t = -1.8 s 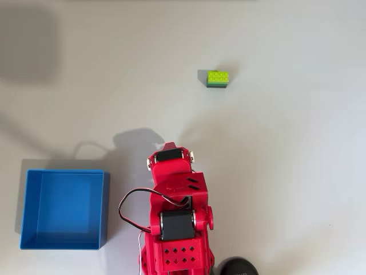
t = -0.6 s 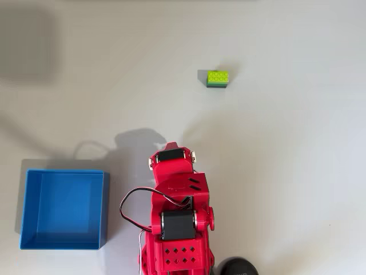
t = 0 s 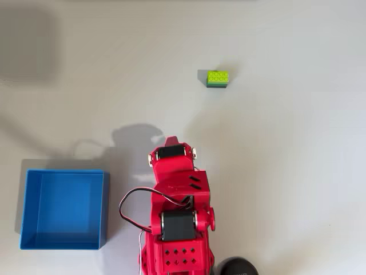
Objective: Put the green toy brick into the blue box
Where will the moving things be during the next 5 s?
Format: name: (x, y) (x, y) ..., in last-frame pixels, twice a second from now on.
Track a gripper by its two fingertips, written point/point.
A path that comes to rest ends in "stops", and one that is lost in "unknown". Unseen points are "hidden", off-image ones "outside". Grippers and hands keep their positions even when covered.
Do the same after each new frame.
red robot gripper: (172, 136)/(172, 140) (188, 106)/(187, 110) (207, 79)/(206, 83) (222, 71)/(220, 83) (229, 69)/(224, 90) (224, 67)/(219, 90) (219, 69)/(215, 88) (217, 72)/(214, 88) (201, 75)/(199, 91) (164, 91)/(166, 106) (114, 129)/(122, 143)

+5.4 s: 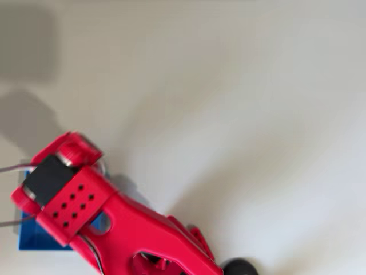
green toy brick: hidden hidden (60, 207) (63, 201) (76, 195) stops
red robot gripper: (82, 166)/(94, 177) (66, 195)/(80, 202) (52, 203)/(67, 210) (43, 199)/(61, 209) (37, 187)/(61, 200) (58, 145)/(77, 161) (114, 100)/(123, 117) (160, 105)/(162, 115) (174, 131)/(174, 135) (173, 137)/(174, 140) (174, 134)/(174, 138)

